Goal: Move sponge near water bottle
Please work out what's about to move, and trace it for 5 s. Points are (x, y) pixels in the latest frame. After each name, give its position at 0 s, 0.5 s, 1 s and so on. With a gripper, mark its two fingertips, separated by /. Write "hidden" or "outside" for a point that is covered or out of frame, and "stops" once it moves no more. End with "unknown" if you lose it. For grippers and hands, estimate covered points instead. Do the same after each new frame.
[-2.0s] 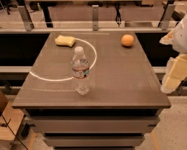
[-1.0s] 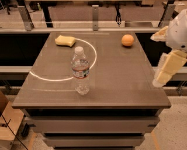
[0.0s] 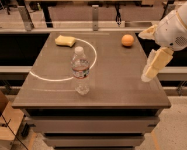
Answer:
robot gripper: (144, 79)/(139, 35) (130, 71)/(130, 32) (112, 61)/(118, 26) (101, 56)/(109, 24) (100, 58)/(110, 28) (90, 56)/(104, 30) (81, 54)/(98, 32) (77, 52)/(93, 31) (72, 51)/(88, 31) (70, 51)/(84, 31) (67, 51)/(81, 31)

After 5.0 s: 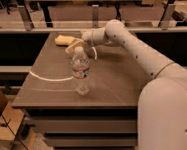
yellow sponge: (65, 41) (65, 41) (65, 41) (65, 41) (63, 42) (62, 41) (65, 39) (71, 40) (78, 47) (84, 53) (87, 59)
robot gripper: (67, 51)/(81, 31) (64, 51)/(79, 32) (62, 50)/(77, 33) (60, 49)/(74, 34) (61, 46)/(70, 36) (63, 44)/(69, 37) (67, 41)/(71, 35) (75, 42)/(78, 35) (82, 48)/(83, 40) (89, 54)/(89, 46) (94, 62)/(94, 49)

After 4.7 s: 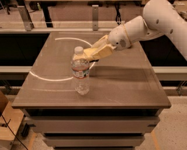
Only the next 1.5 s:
yellow sponge: (86, 55) (87, 61) (88, 67) (89, 71)
robot gripper: (91, 56)/(91, 48) (95, 64)/(95, 49) (98, 73)/(99, 51) (100, 78)/(102, 52)

